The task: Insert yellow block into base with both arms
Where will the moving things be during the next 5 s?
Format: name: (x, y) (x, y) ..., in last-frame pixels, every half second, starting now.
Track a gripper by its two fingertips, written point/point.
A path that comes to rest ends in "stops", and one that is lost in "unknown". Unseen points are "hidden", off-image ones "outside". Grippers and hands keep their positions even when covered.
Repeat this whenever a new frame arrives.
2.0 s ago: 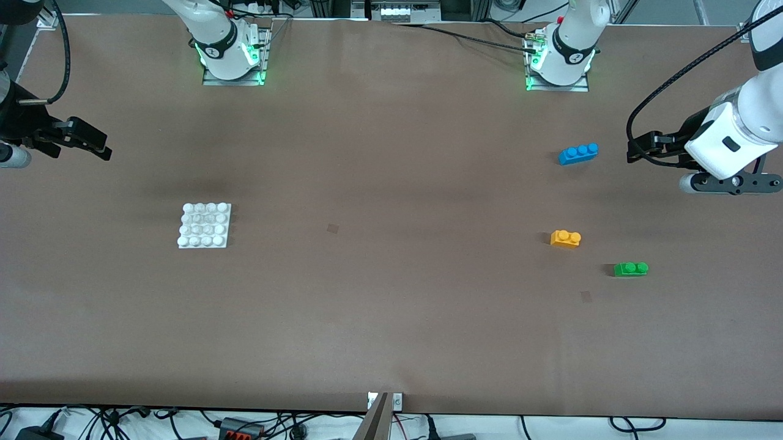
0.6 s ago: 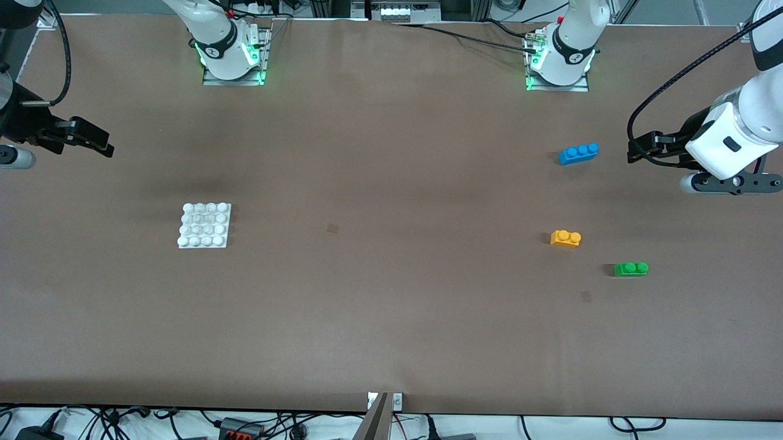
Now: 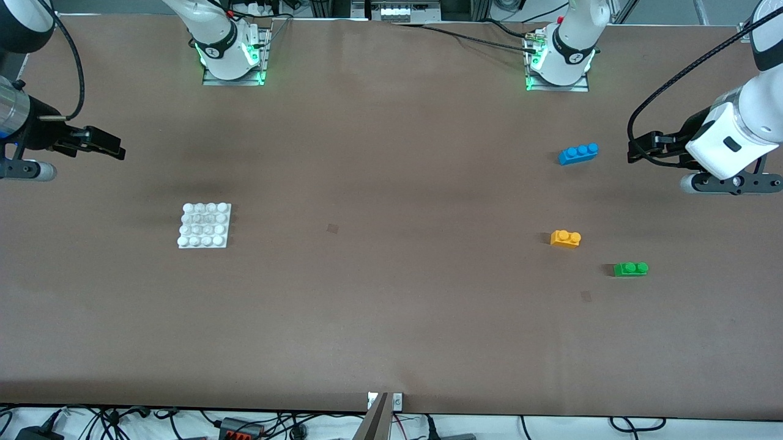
white studded base plate: (204, 225) (204, 225) (204, 225) (204, 225) (204, 225) (203, 225) (202, 226) (219, 224) (260, 220) (314, 217) (343, 222)
robot's right gripper: (77, 153)/(121, 155) (105, 168)/(145, 170) (146, 207)/(180, 210) (165, 219)/(195, 221) (170, 223)/(199, 224) (177, 224)/(197, 224) (177, 224)/(197, 224) (196, 225)/(216, 223) (235, 219)/(254, 217) (290, 213)/(307, 213) (314, 221)/(331, 221)

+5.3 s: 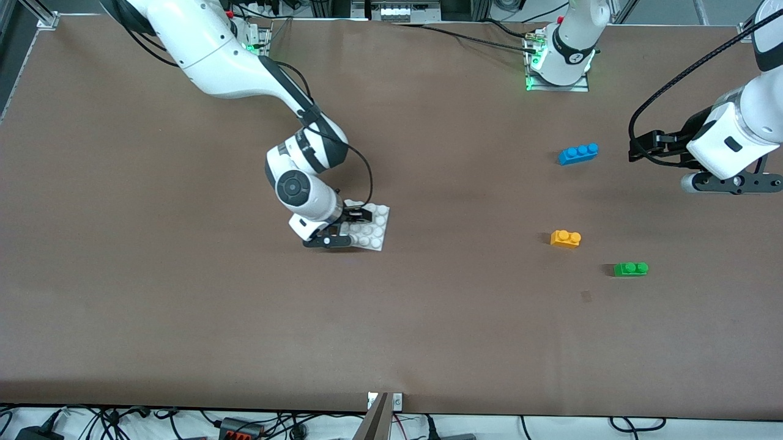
white studded base plate: (363, 225) (393, 229) (417, 229) (423, 231) stops
robot's left gripper: (631, 157)/(678, 158) (631, 157)/(679, 158) (631, 157)/(679, 158) (632, 157)/(679, 158) (630, 161)/(677, 162) (597, 211)/(638, 214) (563, 241)/(600, 249) (564, 240)/(597, 255) (560, 232)/(593, 245) stops
robot's right gripper: (339, 223)/(356, 222) (371, 231)/(389, 229) (393, 229)/(410, 226) (396, 236)/(418, 231) (336, 234)/(365, 231) (244, 211)/(285, 211) (152, 196)/(197, 189) (85, 178)/(134, 170) (60, 148)/(106, 145) (39, 131)/(86, 130) (39, 131)/(86, 129)

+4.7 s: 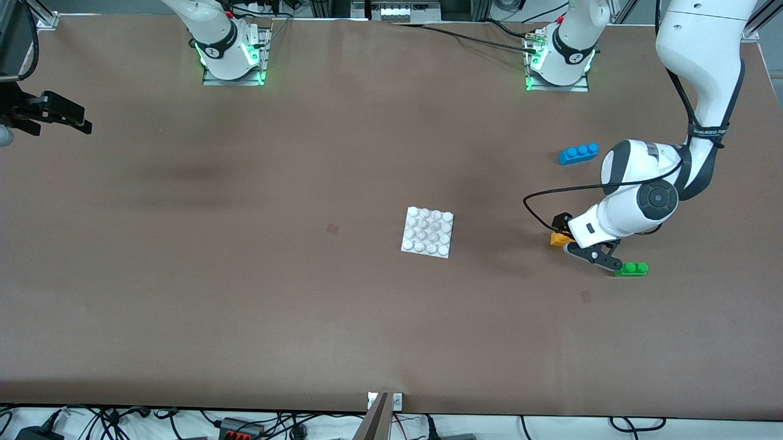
yellow block: (565, 238) (565, 238) (565, 238) (565, 238) (565, 238) (565, 238) (565, 238) (565, 238) (564, 239) (547, 235) (522, 227)
robot's left gripper: (558, 230)/(590, 242) (556, 230)/(588, 242) (554, 229)/(585, 240) (551, 229)/(581, 240) (551, 230)/(582, 240) (551, 231)/(582, 240) (550, 231)/(581, 239) (549, 233)/(579, 240) (550, 235)/(578, 241) (553, 237)/(575, 242) (544, 235)/(567, 240)

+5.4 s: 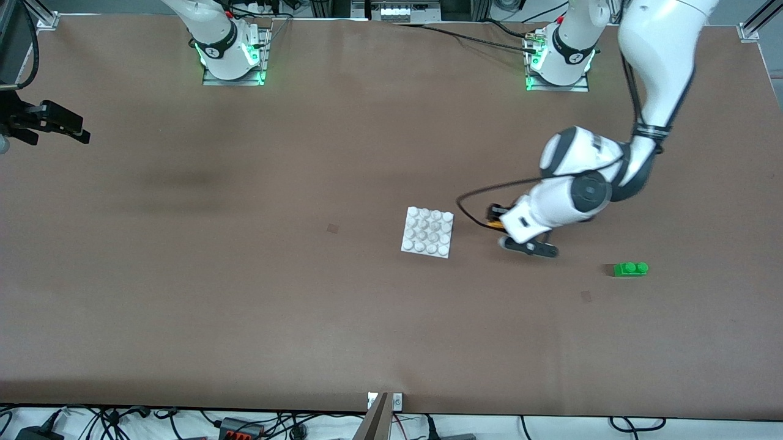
robot's left gripper: (491, 219)/(513, 223) (441, 204)/(464, 208) (425, 211)/(447, 217) (424, 216)/(446, 223) stops

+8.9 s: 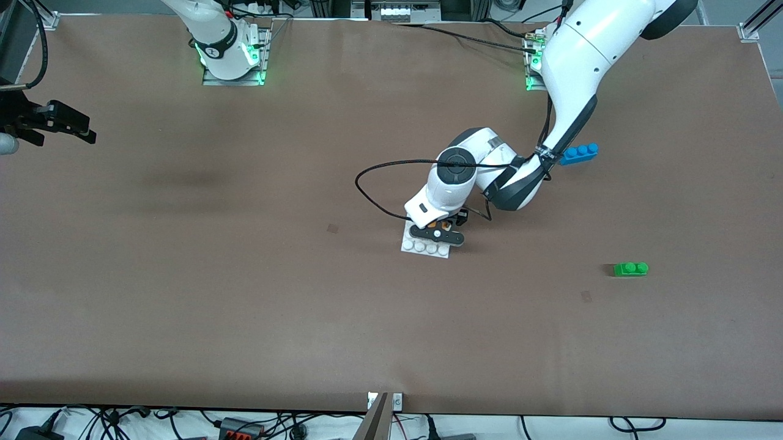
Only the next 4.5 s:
robot's left gripper: (423, 220)/(445, 224) (422, 219)/(445, 223) (422, 219)/(445, 223) (421, 220)/(444, 223) (418, 221)/(440, 224) (424, 222)/(456, 225) (454, 231)/(490, 232) (521, 234)/(561, 234) (570, 227)/(611, 228) (615, 189)/(660, 192)

